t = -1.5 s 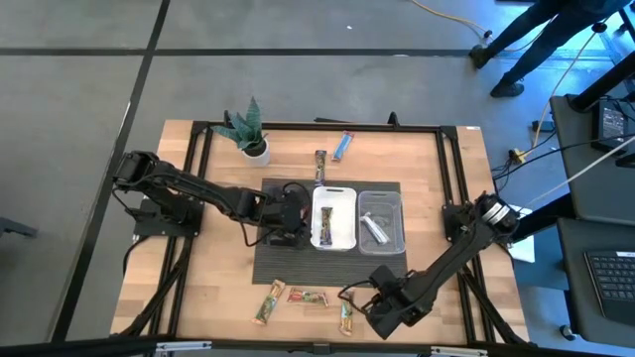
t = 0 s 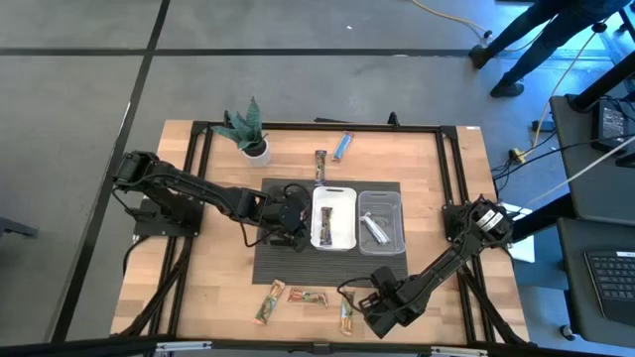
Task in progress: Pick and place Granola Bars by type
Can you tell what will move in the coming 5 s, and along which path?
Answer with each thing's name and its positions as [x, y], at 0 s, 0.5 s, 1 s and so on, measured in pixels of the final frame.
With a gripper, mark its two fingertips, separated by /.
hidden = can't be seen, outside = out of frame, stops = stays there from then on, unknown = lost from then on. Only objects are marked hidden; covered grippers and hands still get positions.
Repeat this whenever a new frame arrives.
robot's left gripper: [304, 223]/[310, 232] [302, 223]/[307, 232] [290, 240]/[294, 251] [279, 264]/[281, 276] [271, 281]/[273, 293] [270, 286]/[273, 298] [274, 280]/[277, 292] [276, 277]/[280, 288] stops
robot's right gripper: [378, 298]/[390, 293] [381, 299]/[388, 295] [383, 282]/[390, 276] [389, 227]/[397, 222] [373, 219]/[380, 213] [381, 216]/[387, 210] [381, 221]/[387, 215] [371, 231]/[378, 223] [379, 228]/[389, 215] [379, 241]/[387, 226] [369, 269]/[376, 254]

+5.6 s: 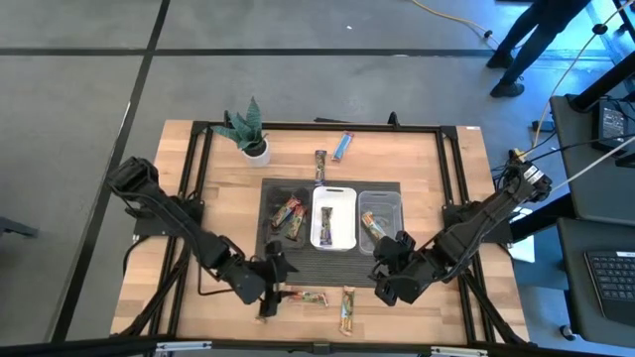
red granola bar: [308, 297] [308, 297] [308, 297] [308, 297] [303, 274] [297, 245] [293, 218] stops
robot's left gripper: [299, 273]/[298, 293] [307, 284]/[304, 302] [303, 286]/[300, 303] [303, 289]/[301, 301] [301, 293]/[299, 301] [294, 252]/[296, 261] [284, 223]/[290, 229] [284, 225]/[290, 230] [283, 225]/[290, 231] [287, 224]/[296, 233] [290, 225]/[294, 236]
robot's right gripper: [369, 276]/[376, 261] [370, 276]/[377, 260] [371, 275]/[378, 259] [371, 275]/[378, 259] [371, 275]/[378, 259] [371, 275]/[378, 259] [369, 274]/[378, 261] [367, 280]/[377, 267] [359, 304]/[367, 290] [344, 312]/[352, 299] [346, 301]/[359, 296]

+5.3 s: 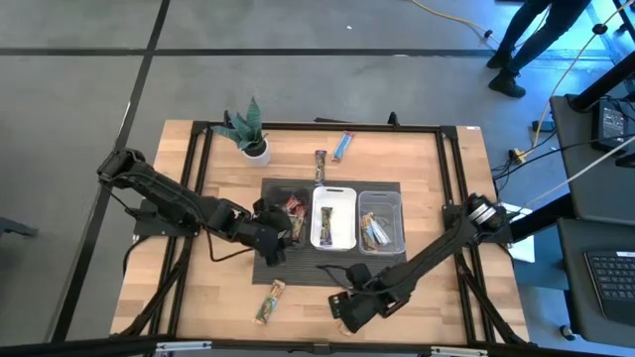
red granola bar: [292, 213] [291, 214] [290, 217] [289, 219] [288, 220] [288, 221] [286, 225] [284, 227] stops
orange granola bar: [347, 310] hidden hidden hidden hidden hidden hidden hidden hidden [388, 222] [390, 220]
robot's left gripper: [289, 225]/[292, 238] [286, 226]/[289, 239] [286, 229]/[288, 242] [286, 229]/[288, 242] [286, 229]/[288, 242] [285, 231]/[288, 244] [284, 235]/[287, 248] [282, 238]/[287, 250] [281, 241]/[285, 254] [278, 248]/[281, 265] [268, 268]/[270, 286]
robot's right gripper: [343, 304]/[359, 300] [341, 309]/[357, 307] [341, 310]/[357, 308] [351, 309]/[360, 307] [354, 308]/[364, 304] [350, 263]/[359, 258] [383, 222]/[391, 217] [383, 225]/[390, 220] [382, 226]/[389, 221] [381, 227]/[393, 216] [343, 252]/[352, 237]

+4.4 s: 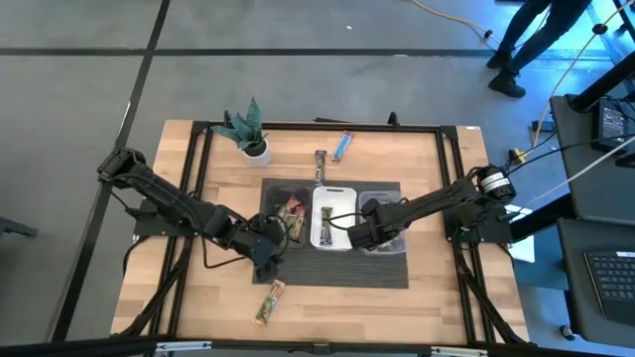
orange granola bar: [269, 301] [269, 301] [269, 301] hidden hidden hidden hidden hidden [301, 275] [305, 272] [310, 270]
robot's left gripper: [279, 245]/[283, 261] [270, 264]/[271, 283] [271, 276]/[275, 293] [270, 283]/[279, 299] [267, 286]/[276, 300] [264, 288]/[274, 301] [265, 289]/[273, 300] [268, 287]/[272, 294] [296, 263]/[299, 272] [314, 262]/[315, 274] [319, 259]/[320, 271]
robot's right gripper: [382, 227]/[394, 218] [351, 245]/[361, 231] [342, 252]/[350, 236] [345, 251]/[354, 235] [346, 252]/[354, 236] [346, 252]/[354, 236] [347, 256]/[354, 239] [346, 258]/[353, 241] [325, 279]/[327, 259] [308, 285]/[310, 263] [306, 287]/[306, 269]

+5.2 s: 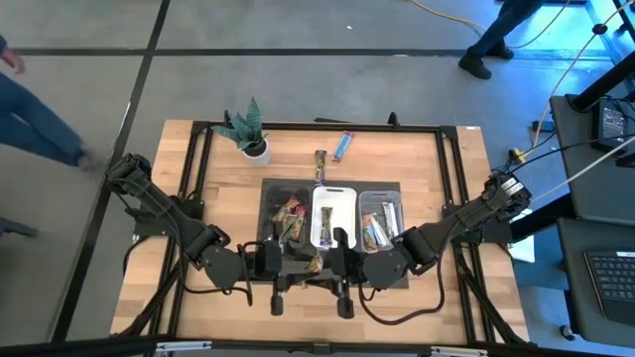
orange granola bar: [312, 270] [316, 268] [319, 268] hidden [376, 225] stops
robot's left gripper: [319, 259]/[320, 271] [319, 259]/[319, 273] [300, 252]/[302, 268] [301, 230]/[305, 244] [311, 202]/[315, 215] [315, 175]/[318, 187] [313, 165]/[317, 177] [314, 159]/[316, 172] [317, 148]/[322, 163] [318, 135]/[329, 146] [315, 145]/[327, 150]
robot's right gripper: [306, 284]/[306, 272] [307, 282]/[307, 274] [333, 252]/[336, 246] [374, 226]/[379, 222] [385, 227]/[389, 223] [372, 230]/[378, 226] [375, 229]/[382, 224] [382, 214]/[390, 208] [384, 189]/[389, 182] [387, 172]/[390, 165] [394, 172]/[398, 165]

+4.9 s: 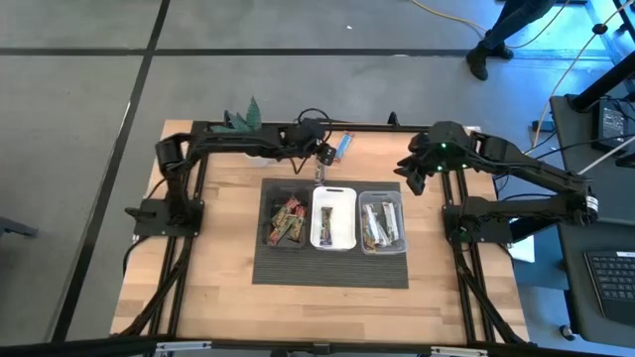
purple granola bar: [319, 168] [319, 168] [319, 168] [319, 168] hidden [326, 150] [335, 177] [340, 204] [335, 208] [338, 213] [340, 220]
robot's left gripper: [316, 143]/[328, 148] [316, 155]/[328, 159] [313, 163]/[325, 167] [312, 168]/[323, 172] [316, 168]/[322, 170] [320, 158]/[324, 160] [342, 168]/[344, 171] [341, 207]/[344, 212] [332, 210]/[336, 212] [335, 212]/[340, 214] [334, 213]/[342, 217]
robot's right gripper: [394, 172]/[398, 165] [395, 173]/[399, 166] [396, 173]/[399, 166] [397, 175]/[400, 168] [398, 176]/[401, 169] [398, 176]/[401, 168] [389, 166]/[391, 158] [382, 152]/[384, 143] stops

